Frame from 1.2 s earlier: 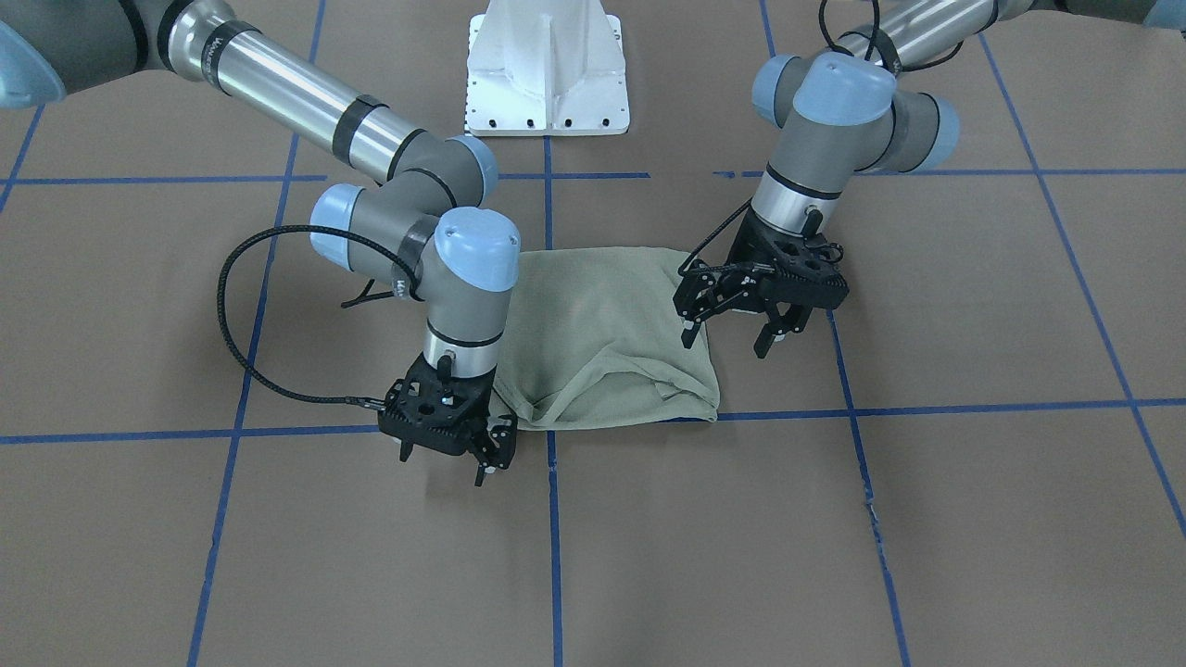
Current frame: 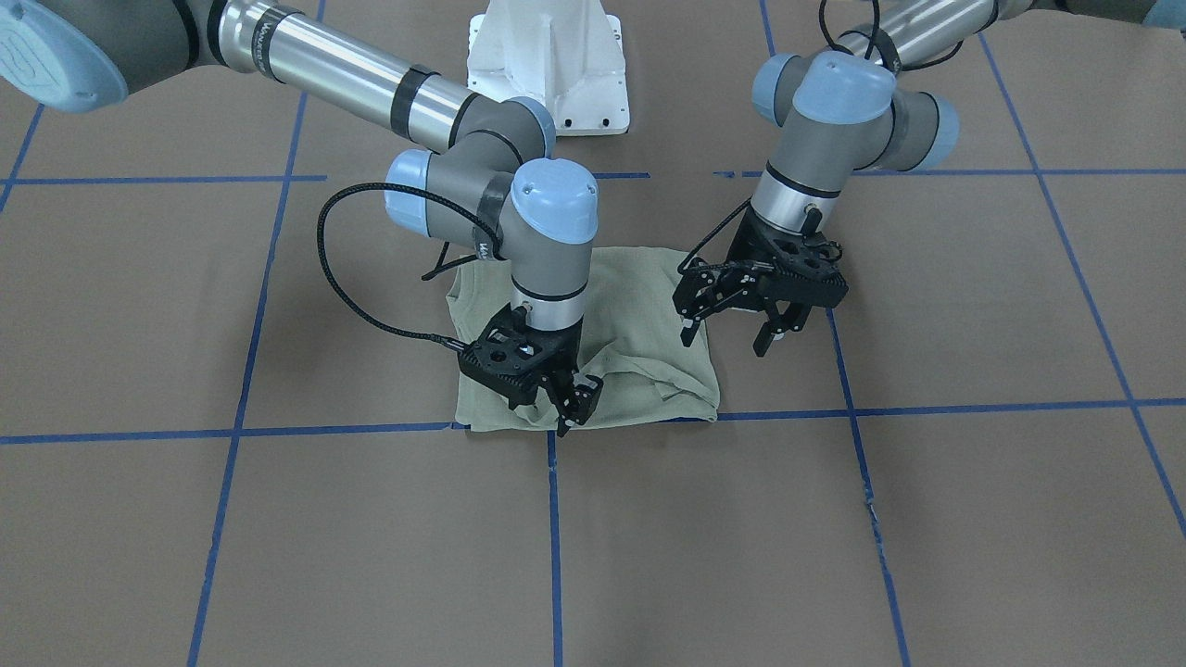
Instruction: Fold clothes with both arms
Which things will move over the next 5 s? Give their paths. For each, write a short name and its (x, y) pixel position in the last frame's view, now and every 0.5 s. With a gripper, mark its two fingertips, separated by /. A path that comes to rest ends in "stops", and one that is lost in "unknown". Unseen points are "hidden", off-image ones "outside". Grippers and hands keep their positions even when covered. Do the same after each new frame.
robot's left gripper: (755, 353)/(688, 343) (758, 352)/(692, 342) (759, 351)/(692, 341) (759, 351)/(693, 342) (759, 354)/(693, 346) (747, 366)/(684, 361) (722, 364)/(659, 360) (759, 410)/(694, 412) (830, 458)/(761, 461) (929, 422)/(846, 410) outside/(1112, 312)
robot's right gripper: (561, 430)/(517, 406) (554, 424)/(525, 407) (540, 420)/(538, 419) (507, 438)/(506, 438) (515, 448)/(491, 436) (512, 442)/(437, 422) (486, 433)/(409, 418) (481, 432)/(404, 417) (460, 421)/(383, 409) (320, 418)/(232, 419) outside

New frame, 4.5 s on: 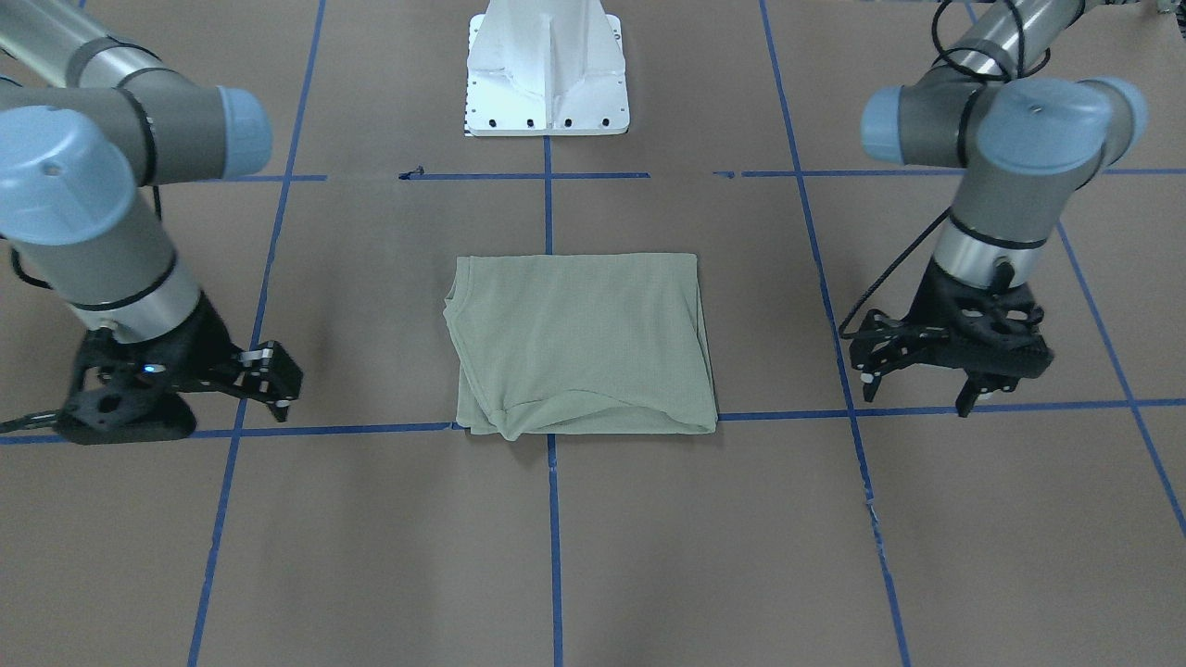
robot's left gripper: (949, 415)/(865, 401) outside/(1137, 303) outside outside outside outside stops
robot's right gripper: (292, 415)/(202, 419) outside outside outside outside outside stops

